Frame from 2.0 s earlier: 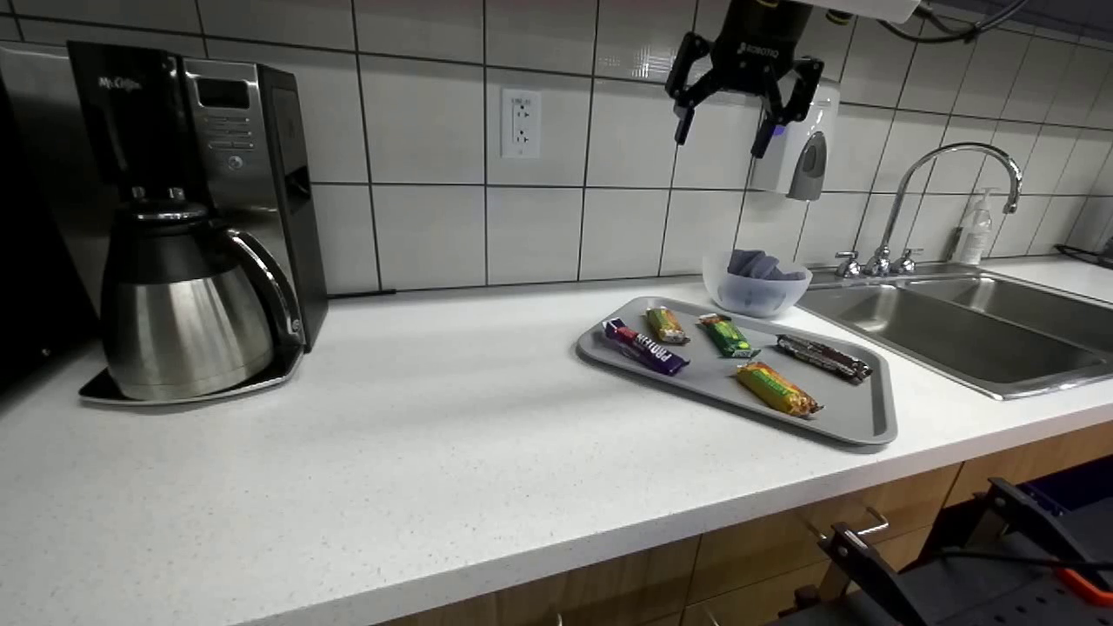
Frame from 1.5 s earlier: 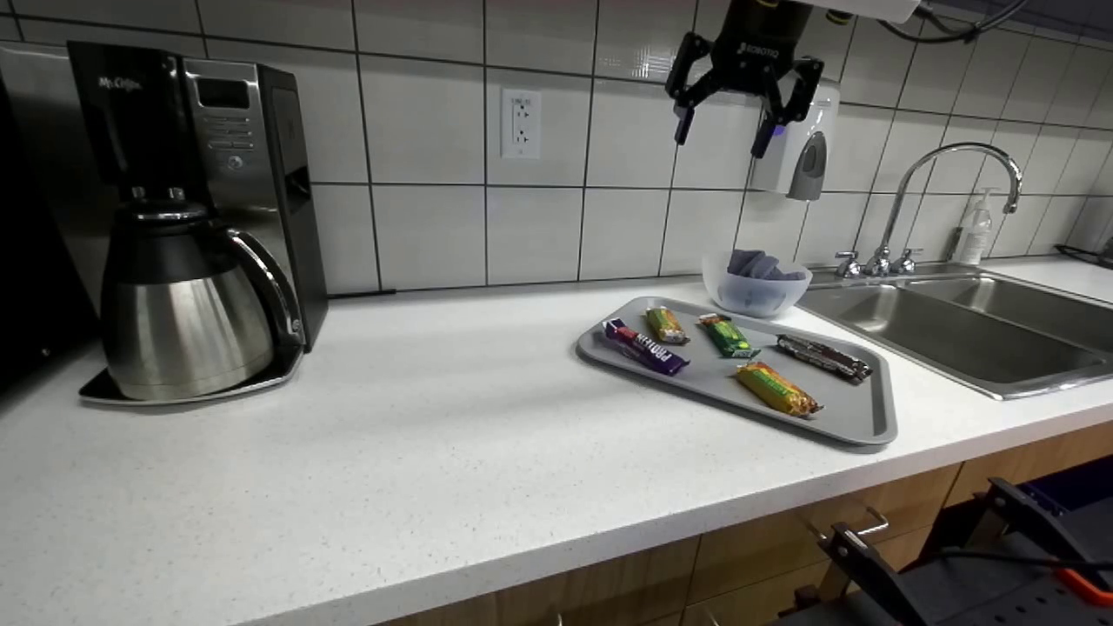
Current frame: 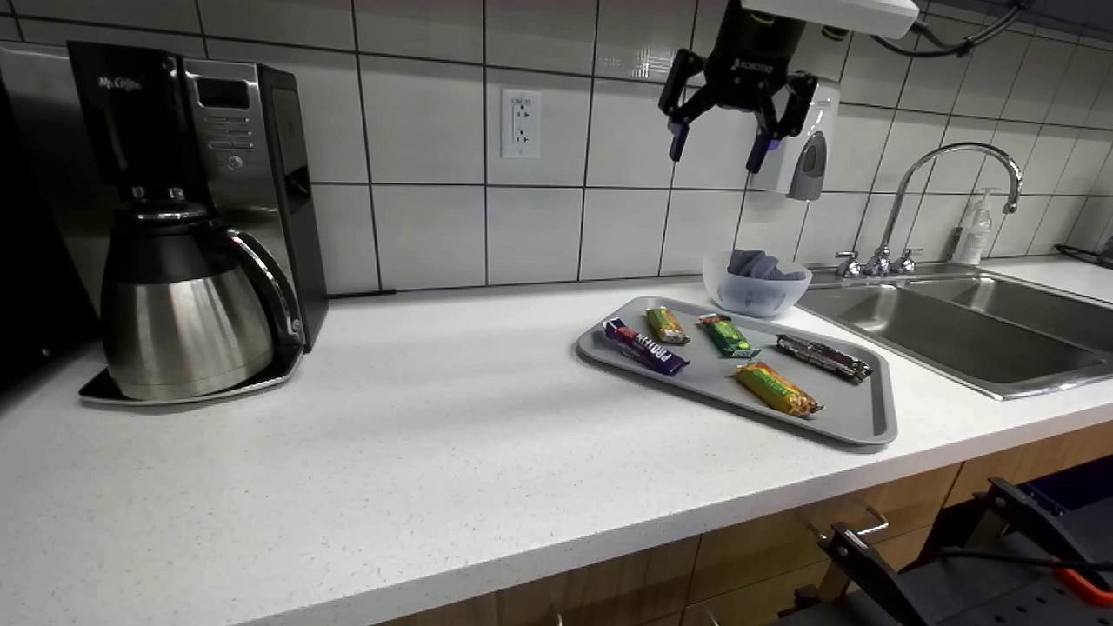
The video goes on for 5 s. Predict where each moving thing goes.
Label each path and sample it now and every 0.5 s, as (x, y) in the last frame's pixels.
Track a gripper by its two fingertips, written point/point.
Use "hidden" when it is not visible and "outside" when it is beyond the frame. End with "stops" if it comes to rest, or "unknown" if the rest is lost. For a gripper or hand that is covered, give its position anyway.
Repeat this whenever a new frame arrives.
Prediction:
gripper: (747, 169)/(677, 160) (750, 186)/(680, 179) (746, 211)/(680, 207) (737, 241)/(676, 239) (719, 260)/(663, 261) (700, 273)/(648, 276) (685, 283)/(636, 288) (678, 297)/(631, 304) (672, 309)/(627, 320) (665, 319)/(622, 331) (659, 329)/(616, 341)

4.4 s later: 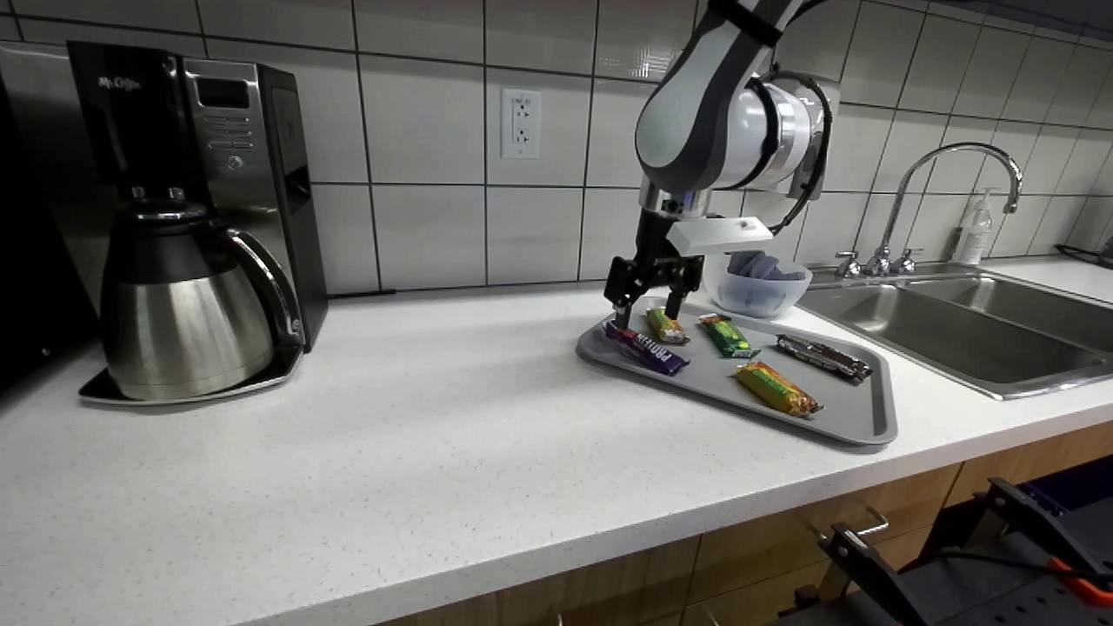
purple protein bar: (645, 346) (645, 346) (645, 346) (645, 346) (645, 345) (639, 340) (627, 326) (610, 315) (584, 311) (559, 312) (535, 321)
gripper: (667, 317)/(623, 328) (660, 327)/(617, 339) (660, 335)/(617, 348) (652, 342)/(621, 352) (640, 348)/(632, 350) (640, 343)/(632, 346) (630, 323)/(621, 326) (607, 313)/(598, 315) (581, 308)/(572, 310) (553, 310)/(544, 312) (527, 315)/(517, 318)

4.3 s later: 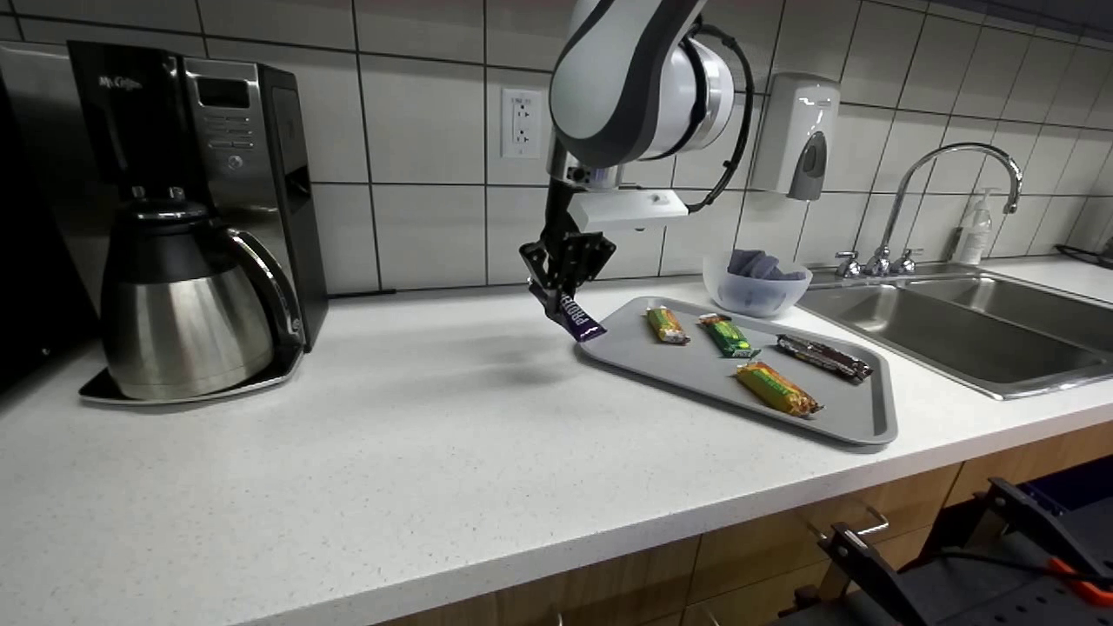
purple protein bar: (567, 309) (543, 318) (518, 327) (495, 337) (490, 359) (485, 376) (485, 386) stops
gripper: (563, 308)/(553, 310) (535, 313)/(525, 316) (513, 320)/(502, 323) (492, 331)/(481, 335) (485, 355)/(474, 359) (481, 371)/(470, 376) (481, 376)/(469, 381) (496, 362)/(451, 380) (509, 337)/(449, 357) (535, 312)/(475, 327) (584, 307)/(527, 320)

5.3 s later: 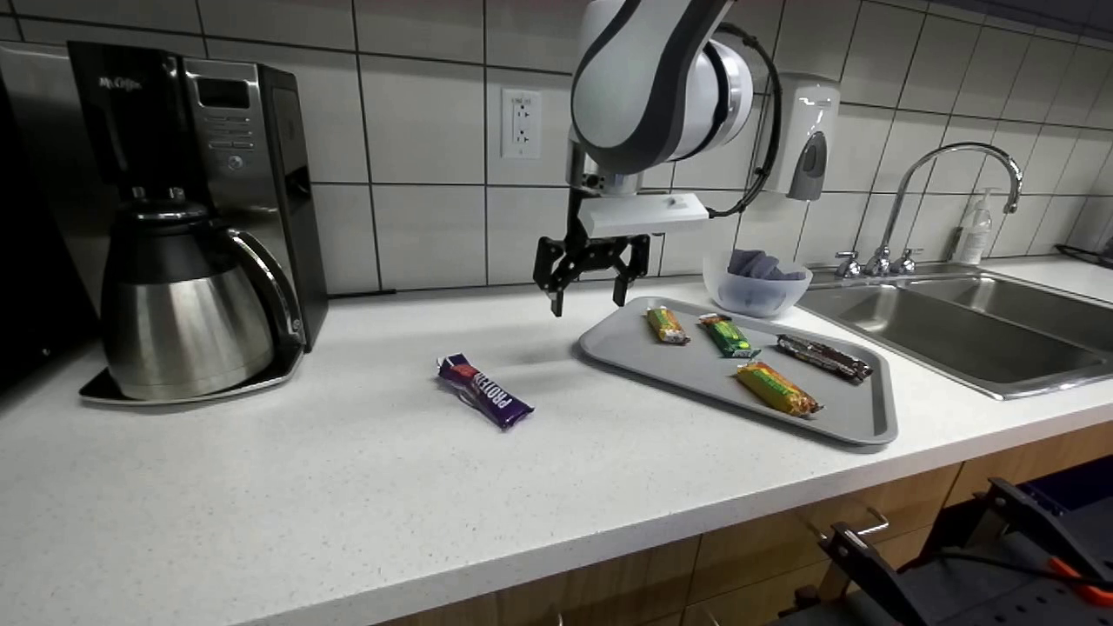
gripper: (613, 303)/(558, 314) (650, 300)/(595, 310) (680, 299)/(626, 306) (703, 298)/(649, 304) (709, 301)/(654, 304) (703, 300)/(650, 302) (695, 309)/(643, 309) (690, 317)/(639, 318) (691, 322)/(641, 323) (684, 328)/(654, 328) (682, 329)/(660, 329)

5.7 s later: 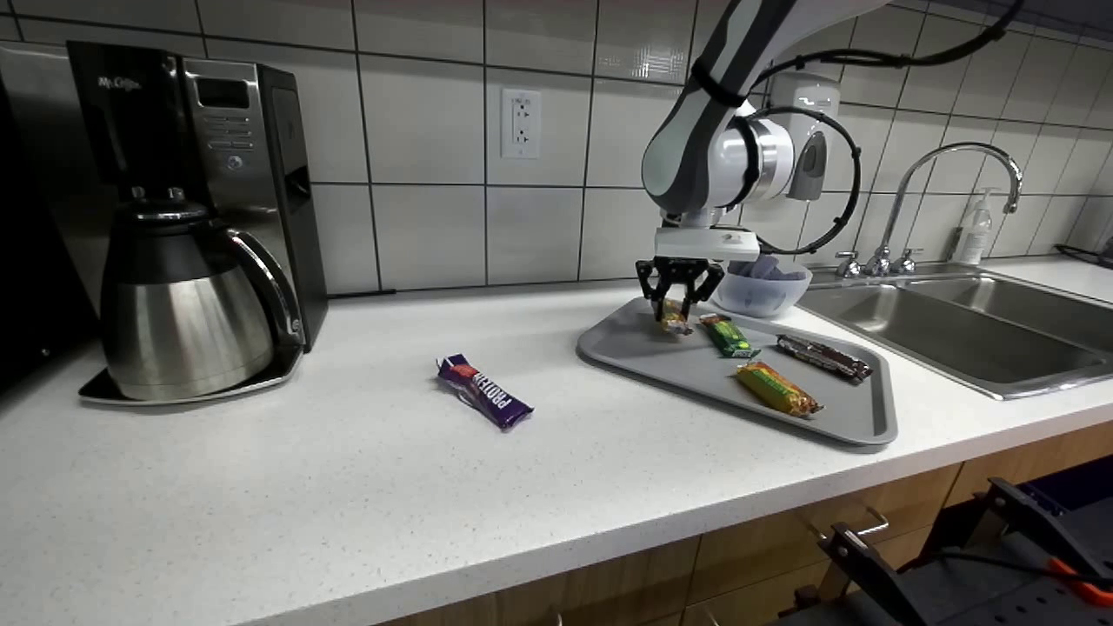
small yellow granola bar: (671, 317) (665, 296) (641, 284) (610, 275) (584, 283) (557, 290) (534, 301) (526, 322) (528, 341) (526, 352) (525, 358)
gripper: (681, 320)/(659, 320) (675, 301)/(652, 301) (651, 287)/(628, 287) (619, 278)/(596, 279) (591, 282)/(567, 283) (564, 287)/(540, 288) (542, 304)/(517, 306) (537, 326)/(511, 329) (540, 343)/(514, 347) (539, 349)/(513, 353) (553, 341)/(498, 349)

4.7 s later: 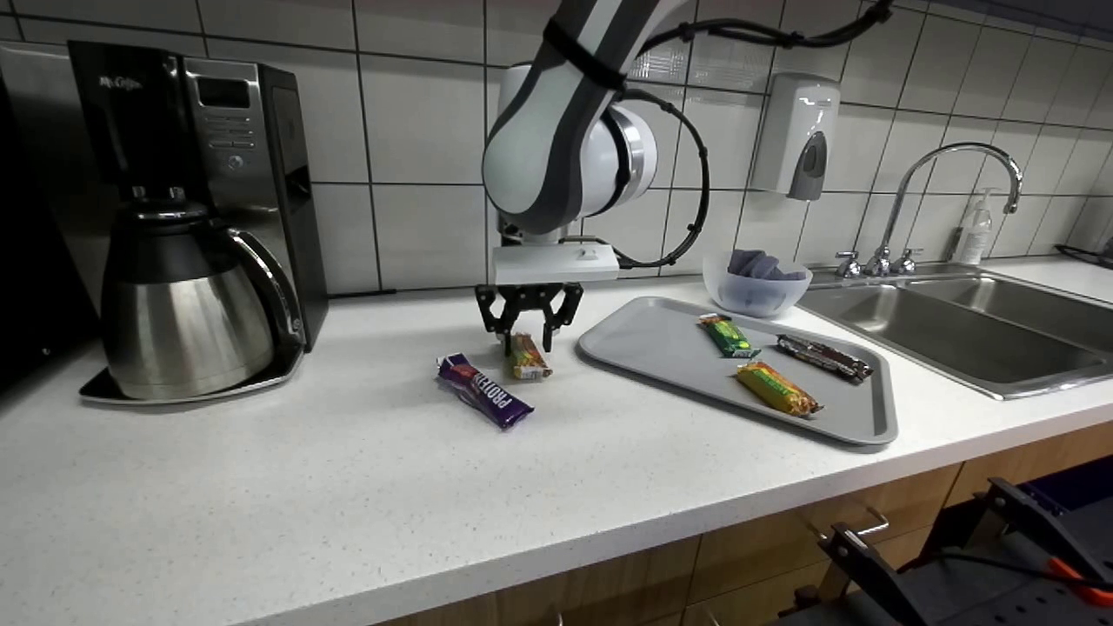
gripper: (543, 348)/(509, 353) (556, 337)/(497, 345) (571, 317)/(514, 323) (601, 299)/(544, 303) (634, 295)/(577, 297) (669, 298)/(612, 299) (707, 303)/(648, 305) (736, 308)/(677, 312) (756, 321)/(696, 326) (769, 334)/(709, 339) (786, 346)/(724, 353)

